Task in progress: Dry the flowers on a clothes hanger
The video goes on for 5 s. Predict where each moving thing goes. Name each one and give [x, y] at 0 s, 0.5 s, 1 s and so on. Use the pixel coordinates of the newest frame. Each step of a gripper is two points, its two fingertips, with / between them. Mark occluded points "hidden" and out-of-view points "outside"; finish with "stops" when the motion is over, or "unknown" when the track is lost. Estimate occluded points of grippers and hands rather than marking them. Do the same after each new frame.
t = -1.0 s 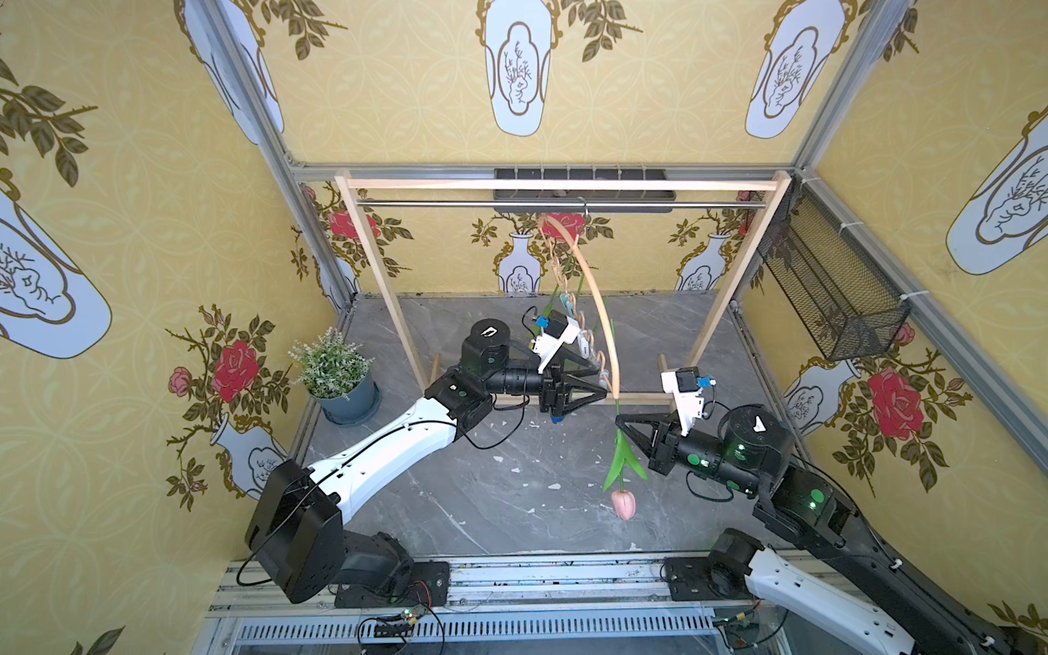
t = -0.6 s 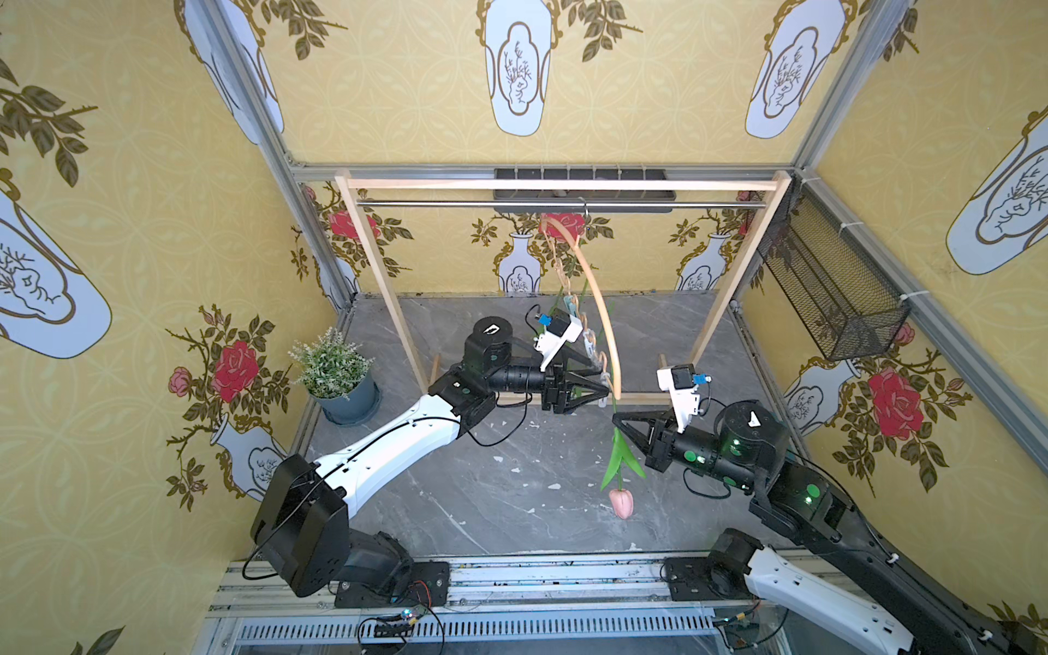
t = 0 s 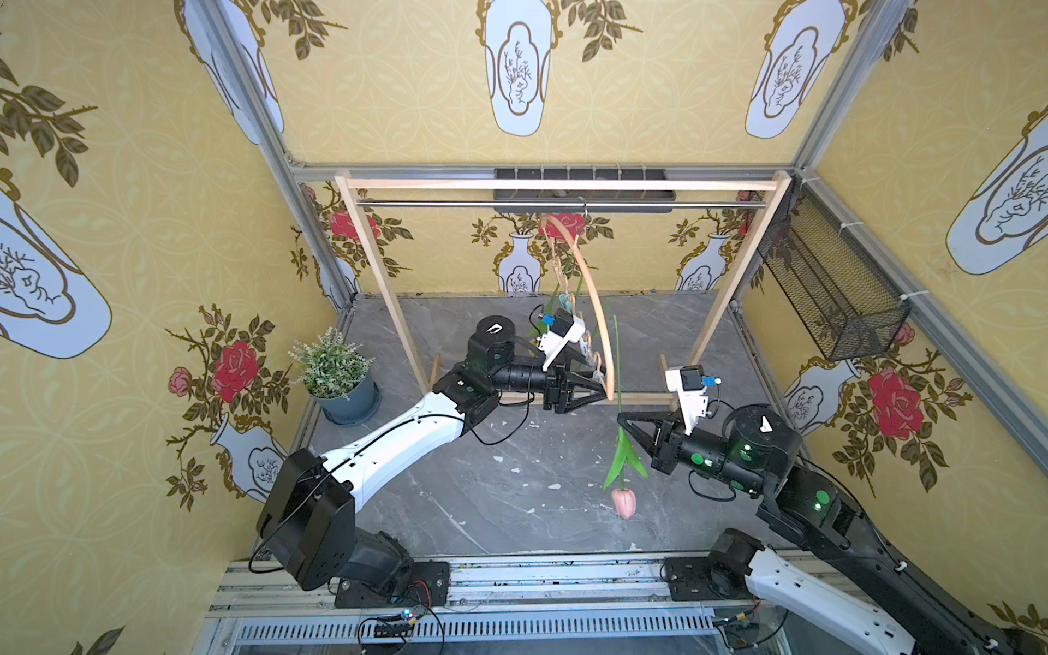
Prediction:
pink tulip: [622, 447] [622, 447] [622, 450] [617, 453] [617, 453] [616, 454] [611, 451] [605, 446] [602, 440] stops
peach clothes hanger with clips: [585, 300] [585, 300] [584, 297] [580, 293] [558, 290] [540, 291] stops
yellow tulip: [550, 306] [553, 306] [547, 304] [539, 305] [509, 308] [483, 324] [478, 334] [478, 331] [487, 316] [474, 331] [485, 322]
blue tulip: [567, 362] [567, 366] [566, 362] [565, 358] [552, 355] [539, 359] stops
robot's left gripper: [605, 372]/[609, 393] [607, 377]/[610, 391] [607, 380]/[609, 388] [608, 381]/[611, 386] [598, 369]/[602, 372] stops

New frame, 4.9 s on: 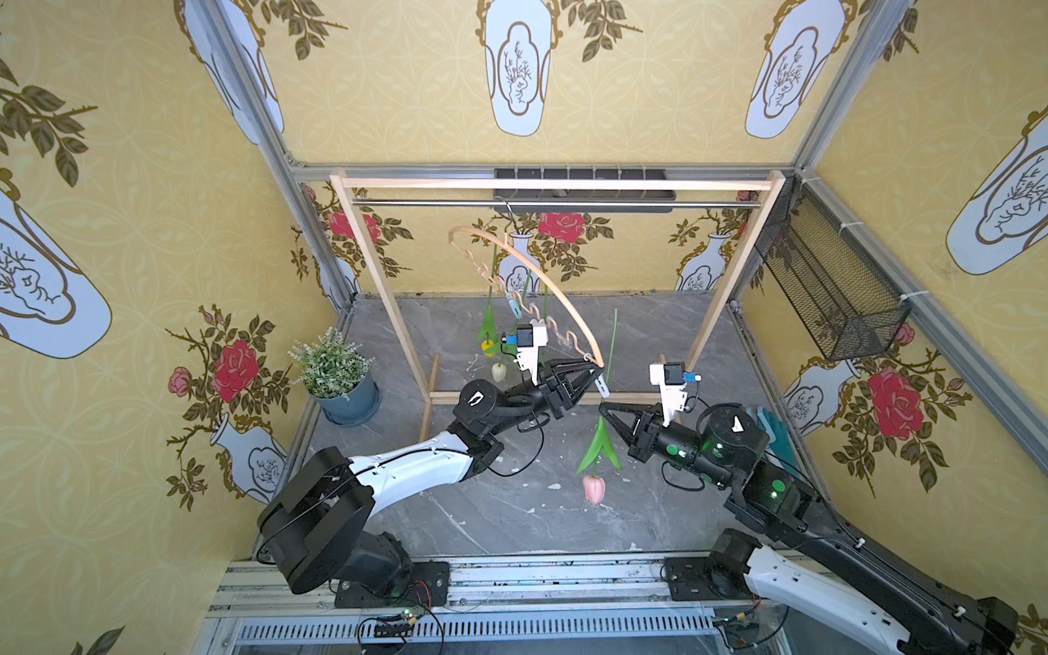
pink tulip: [601, 436] [601, 436] [602, 436] [586, 410] [579, 396] [589, 392] [587, 384] [581, 390] [577, 411] [567, 409] [563, 412]
yellow tulip: [488, 318] [472, 339] [492, 331] [486, 324] [471, 312] [469, 317] [472, 327] [473, 322] [477, 320] [479, 318] [485, 316]
robot's left gripper: [599, 362]/[602, 366] [596, 361]/[602, 370] [585, 378]/[594, 390] [544, 389]/[562, 404] [506, 352]/[534, 365] [497, 304]/[533, 312] [441, 307]/[484, 308] [359, 380]/[408, 366] [340, 401]/[383, 384] [359, 403]/[403, 394] [368, 402]/[411, 395]
robot's right gripper: [601, 407]/[601, 407] [600, 405]/[600, 405] [602, 405]/[602, 405] [604, 410]/[606, 409] [610, 407]/[623, 405] [622, 388]/[642, 387] [675, 381]/[703, 392] [708, 386]/[742, 416] [729, 413]/[768, 441] [710, 408]/[749, 427] [702, 396]/[741, 410]

